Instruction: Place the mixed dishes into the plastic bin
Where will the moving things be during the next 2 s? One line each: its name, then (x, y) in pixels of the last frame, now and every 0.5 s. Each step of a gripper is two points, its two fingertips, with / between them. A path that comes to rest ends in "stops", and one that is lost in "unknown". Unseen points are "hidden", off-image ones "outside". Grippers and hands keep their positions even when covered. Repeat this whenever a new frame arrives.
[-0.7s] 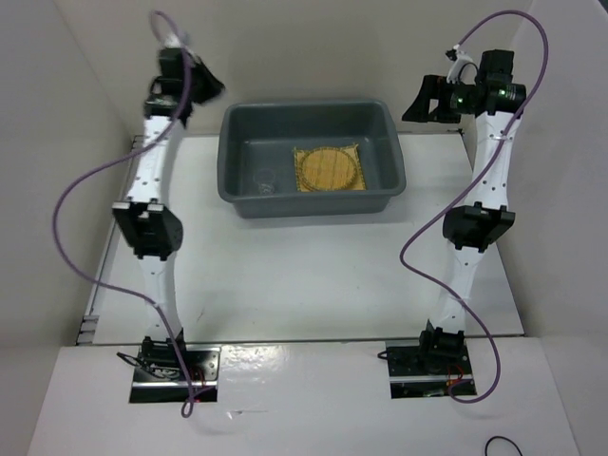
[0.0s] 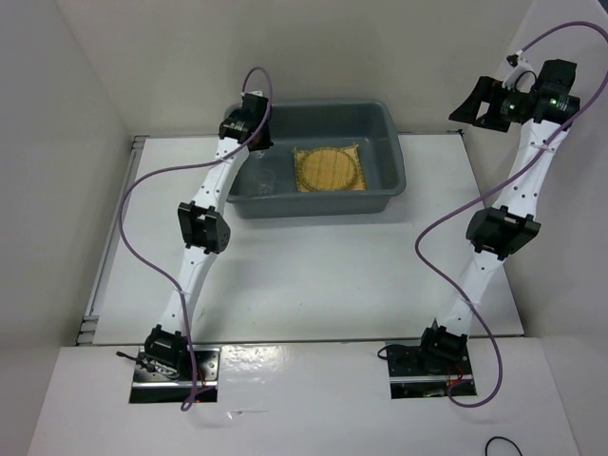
robot's left gripper: (263, 146)/(264, 145) (259, 149)/(266, 148) (226, 117)/(255, 110) (204, 146)/(236, 139) (178, 167)/(216, 161)
robot's right gripper: (450, 117)/(473, 123) (453, 116)/(476, 122) (457, 114)/(481, 120) (464, 124)/(494, 130) (446, 177)/(480, 181)

